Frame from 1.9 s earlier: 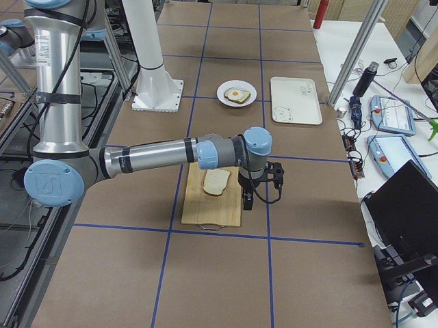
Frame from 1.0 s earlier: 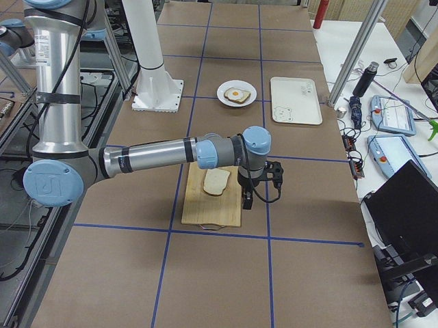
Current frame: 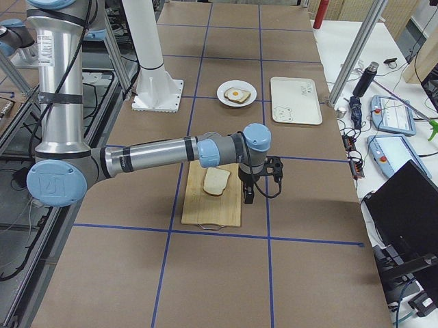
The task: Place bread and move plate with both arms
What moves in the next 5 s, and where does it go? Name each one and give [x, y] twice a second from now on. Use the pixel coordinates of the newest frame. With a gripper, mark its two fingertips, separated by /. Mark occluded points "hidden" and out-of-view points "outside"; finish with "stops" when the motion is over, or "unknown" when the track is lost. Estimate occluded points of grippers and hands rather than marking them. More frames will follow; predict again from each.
robot's right gripper: [245, 181]/[246, 202] [241, 179]/[242, 200] [235, 175]/[235, 196] [226, 175]/[224, 195] [221, 173]/[219, 192] [219, 177]/[216, 195] [217, 182]/[213, 201] [214, 185]/[211, 201] [213, 187]/[211, 200] [212, 191]/[212, 195] [213, 188]/[213, 190]

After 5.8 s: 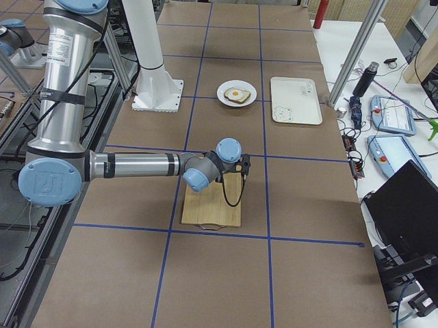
robot's right gripper: [219, 170]/[219, 171] [235, 147]/[234, 148] [245, 118]/[245, 119] [243, 95]/[243, 96] [238, 85]/[238, 86] [230, 85]/[229, 85] [224, 83]/[224, 84] [228, 83]/[227, 83] stops

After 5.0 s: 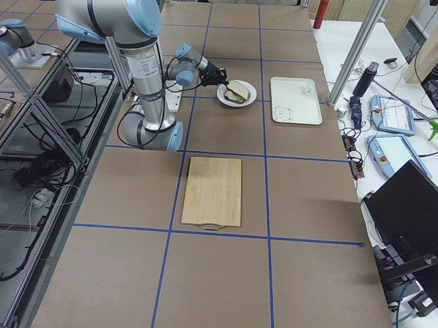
robot's left gripper: outside outside outside outside/[250, 3] [251, 21]/[253, 24] [248, 48]/[251, 49] [242, 70]/[246, 69] [238, 78]/[241, 77] [237, 81]/[239, 80] [236, 84]/[238, 83] [233, 86]/[235, 85]
robot's right gripper: [229, 85]/[228, 86] [230, 83]/[224, 88] [234, 79]/[224, 88] [241, 82]/[230, 94] [251, 95]/[242, 109] [256, 117]/[252, 133] [255, 136]/[255, 153] stops

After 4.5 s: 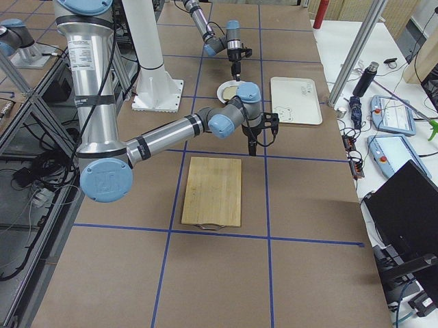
plain bread slice: [235, 93] [235, 93] [235, 93] [236, 91] [237, 90] [252, 85] [267, 82] [276, 86] [285, 90] [293, 94] [292, 95]
round white plate: [237, 94] [237, 94] [237, 93] [238, 92] [239, 90] [252, 85] [265, 82] [274, 87] [283, 91] [291, 95] [290, 96]
bread slice with fried egg: hidden hidden hidden hidden hidden hidden [267, 85] [276, 89] [285, 93] [292, 97] [292, 98]
robot's left gripper: [235, 84]/[237, 83] [233, 86]/[235, 85] [231, 88]/[233, 87] [232, 88]/[232, 88] [233, 84]/[233, 84] [241, 78]/[241, 78] [257, 78]/[257, 78] [271, 84]/[272, 83] [276, 88]/[277, 88] stops

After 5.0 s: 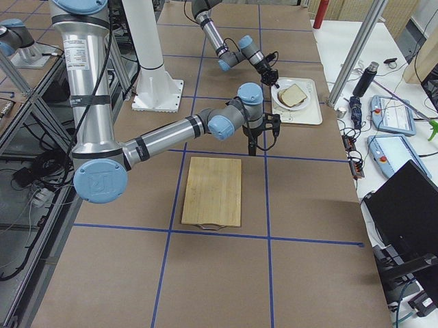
robot's left gripper: [277, 90]/[278, 89] [274, 89]/[280, 86] [267, 77]/[272, 73] [262, 56]/[267, 52] [264, 31]/[267, 30] [268, 9]/[267, 15] [260, 0]/[256, 8] [251, 2]/[247, 8] stops
robot's right gripper: [255, 138]/[254, 155] [255, 137]/[253, 155] [255, 137]/[254, 154] [257, 136]/[255, 154] [261, 142]/[263, 160] [263, 160]/[268, 179] [258, 168]/[264, 187] [256, 170]/[260, 189] [255, 173]/[259, 192] [254, 174]/[258, 194] [253, 177]/[257, 196]

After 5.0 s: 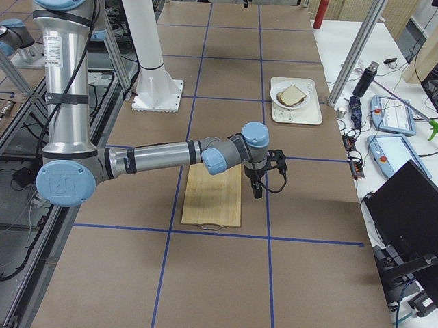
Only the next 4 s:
robot's right gripper: [253, 177]/[257, 196] [252, 178]/[256, 198] [251, 180]/[254, 199] [244, 189]/[247, 210] stops

